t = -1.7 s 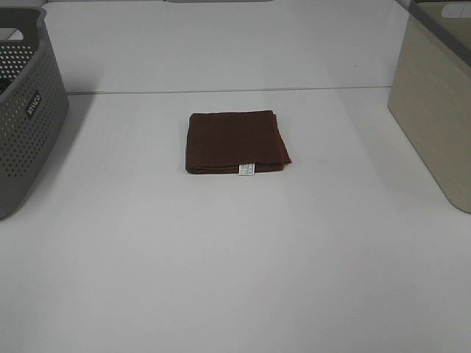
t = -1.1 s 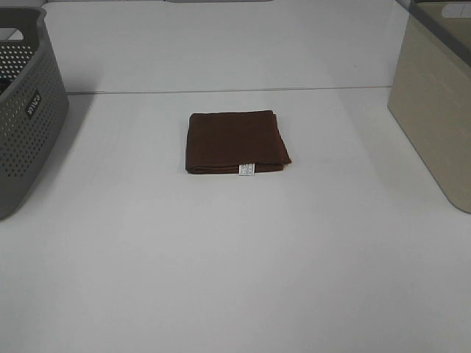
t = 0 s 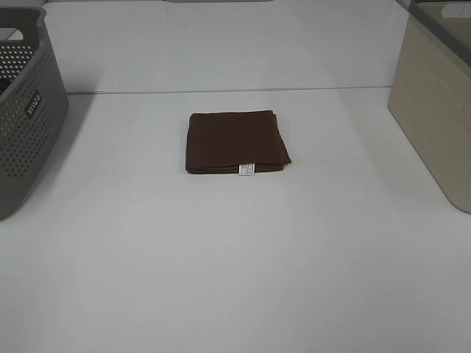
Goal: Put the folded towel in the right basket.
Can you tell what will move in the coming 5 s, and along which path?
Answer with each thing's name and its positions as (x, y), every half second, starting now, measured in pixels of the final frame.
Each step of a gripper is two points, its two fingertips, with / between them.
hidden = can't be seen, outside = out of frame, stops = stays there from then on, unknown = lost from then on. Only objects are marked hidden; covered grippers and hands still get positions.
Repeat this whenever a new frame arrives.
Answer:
black robot gripper: outside outside outside outside outside outside outside outside (324, 22)/(364, 23) (307, 56)/(343, 59) (278, 112)/(309, 119)

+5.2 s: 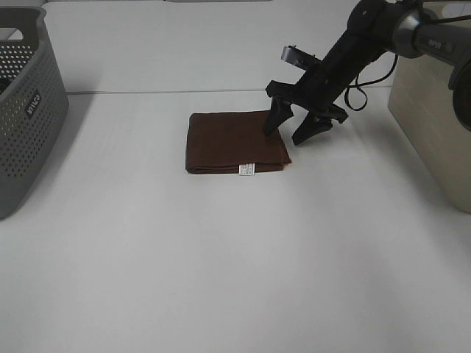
folded brown towel: (235, 143) (234, 143) (231, 130) (254, 78) (280, 26) hidden hidden hidden hidden hidden hidden
black robot gripper: (266, 135)/(296, 143) (251, 136)/(281, 144) (253, 115)/(268, 115) (252, 82)/(263, 80) outside outside outside outside outside outside (449, 10)/(470, 6)

